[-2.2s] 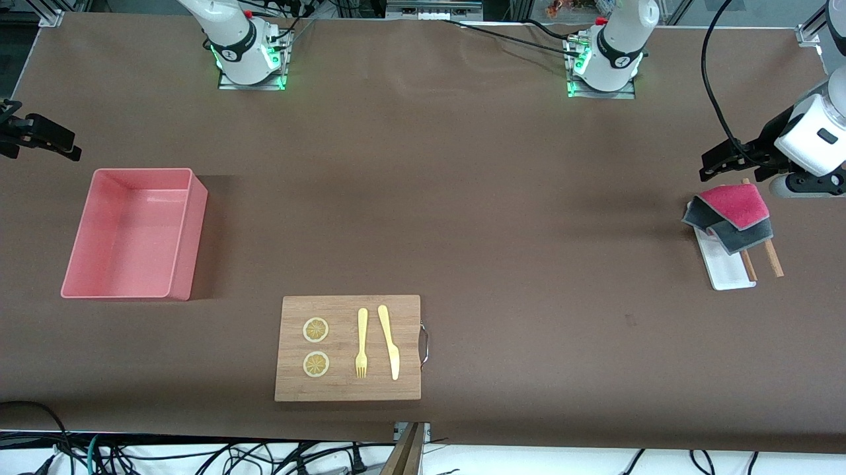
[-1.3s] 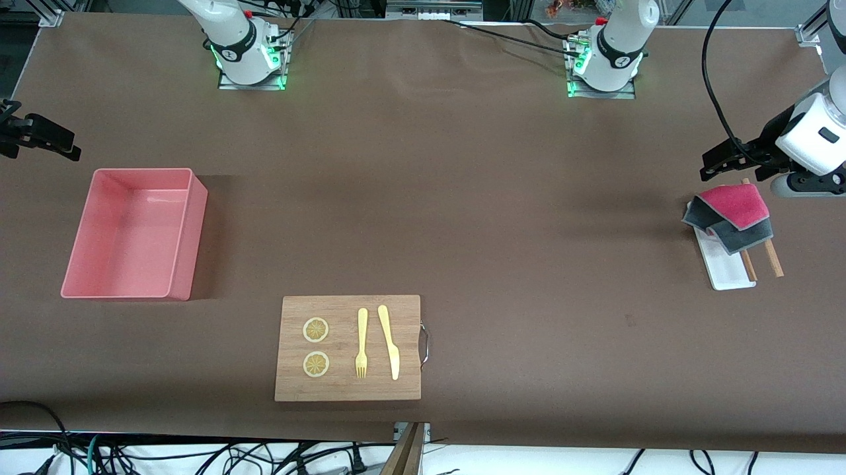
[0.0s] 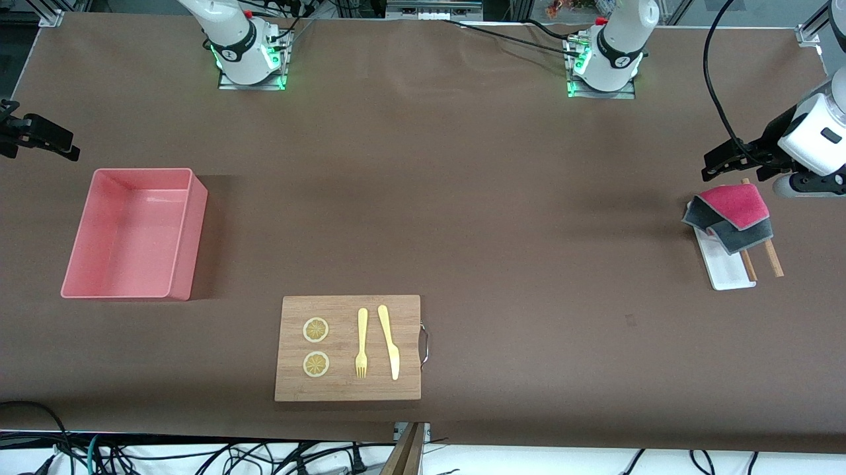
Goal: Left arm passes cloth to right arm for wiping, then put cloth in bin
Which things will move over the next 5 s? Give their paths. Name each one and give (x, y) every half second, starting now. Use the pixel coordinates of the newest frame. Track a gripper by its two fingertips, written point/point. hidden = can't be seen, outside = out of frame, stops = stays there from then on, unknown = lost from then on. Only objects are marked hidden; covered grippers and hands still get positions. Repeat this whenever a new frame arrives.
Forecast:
pink and grey cloth: (731, 216) (731, 216) (731, 216) (731, 216) (731, 216) (731, 216) (731, 216) (731, 216) (731, 216) (740, 219) (753, 222)
robot's left gripper: (705, 176)/(756, 175) (707, 178)/(757, 177) (749, 202)/(793, 199) (778, 204)/(811, 202) (760, 210)/(790, 207) (756, 211)/(781, 210) (757, 212)/(778, 211) (759, 212)/(772, 211) (761, 212)/(769, 212) (766, 212)/(767, 212) (785, 214)/(787, 214)
robot's right gripper: (18, 153)/(75, 156) (17, 153)/(75, 156) (17, 153)/(75, 156) (17, 153)/(75, 156) (17, 153)/(75, 156) (18, 153)/(75, 156) (17, 153)/(75, 156) (17, 154)/(75, 155) (17, 154)/(75, 155) (17, 154)/(75, 155) (35, 164)/(89, 165)

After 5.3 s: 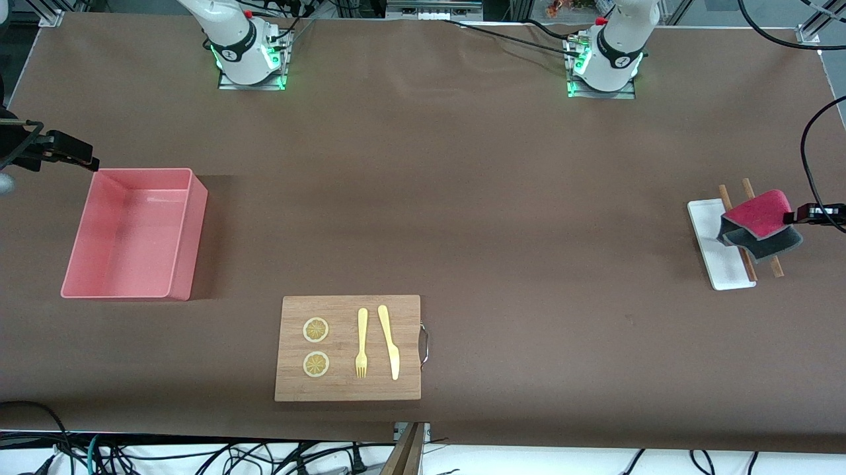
pink and grey cloth: (760, 224) (669, 234) (516, 234) (425, 225) (369, 221) (359, 223) (353, 224) (353, 224) (354, 234) (356, 257) (369, 257)
robot's left gripper: (787, 217)/(788, 218) (684, 227)/(685, 227) (528, 228)/(529, 228) (417, 216)/(417, 215) (357, 217)/(358, 216) (357, 220)/(358, 219) (357, 220)/(358, 220) (357, 221)/(358, 220) (357, 221)/(358, 220) (354, 230)/(365, 215) (393, 275)/(409, 239)
robot's right gripper: (41, 166)/(95, 166) (77, 185)/(125, 184) (149, 204)/(189, 212) (226, 219)/(261, 235) (278, 228)/(307, 252) (311, 227)/(335, 255) (321, 237)/(342, 267) (340, 237)/(361, 267) (350, 250)/(355, 259) (351, 255)/(352, 256) (364, 247)/(364, 248)

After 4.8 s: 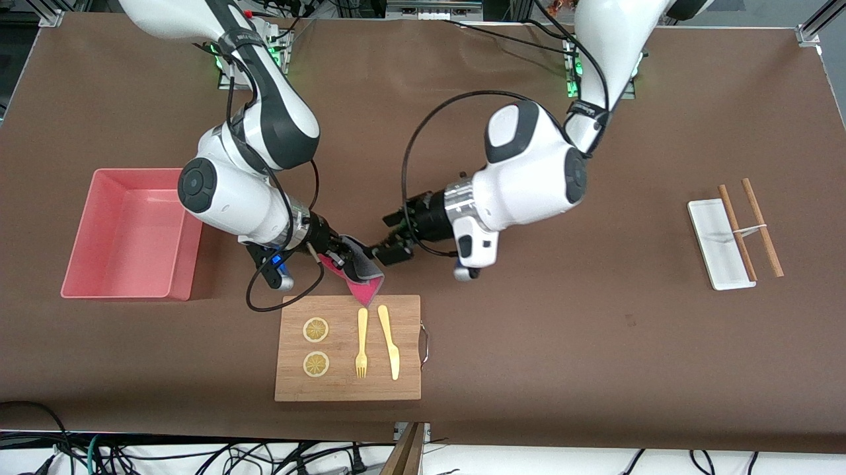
pink and grey cloth: (357, 269) (384, 244) (410, 233) (410, 222) (376, 221) (316, 230) (301, 231) (332, 226) (367, 220) (397, 220) (369, 229)
robot's left gripper: (364, 250)/(381, 221) (423, 277)/(440, 241) (544, 252)/(562, 216) (628, 174)/(664, 149) (681, 152)/(724, 136) (687, 174)/(734, 166) (697, 177)/(746, 170) (705, 185)/(756, 178) (679, 181)/(732, 177) stops
robot's right gripper: (352, 254)/(353, 255) (381, 238)/(381, 239) (403, 223)/(403, 224) (406, 200)/(407, 201) (359, 215)/(360, 215) (289, 232)/(290, 233) (253, 235)/(254, 235) (299, 238)/(300, 238) (366, 234)/(366, 234) (393, 227)/(394, 227) (359, 233)/(359, 234)

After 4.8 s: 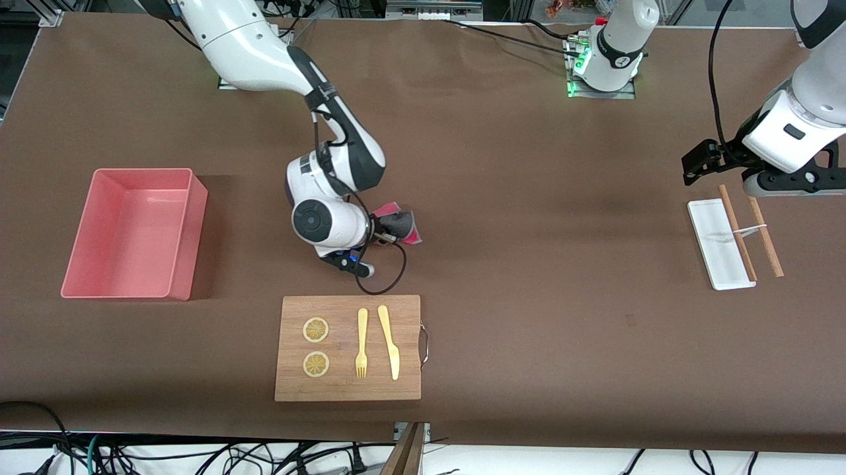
pink and grey cloth: (398, 226) (336, 233) (284, 231) (220, 216) (118, 191) (127, 217) (142, 240) (144, 247) stops
robot's left gripper: (687, 180)/(741, 179) (682, 183)/(735, 182) (678, 182)/(730, 181) (679, 182)/(731, 181) (680, 183)/(732, 181) (679, 185)/(730, 183) (682, 185)/(733, 184) (733, 185)/(785, 186) (729, 185)/(782, 187) (729, 185)/(781, 187) (721, 185)/(774, 187)
robot's right gripper: (383, 231)/(383, 232) (319, 235)/(320, 235) (262, 239)/(263, 239) (202, 198)/(202, 198) (92, 187)/(93, 186) (94, 217)/(95, 217) (123, 245)/(133, 242) (97, 238)/(131, 226) (68, 211)/(110, 201) (59, 162)/(115, 154) (7, 134)/(69, 128)

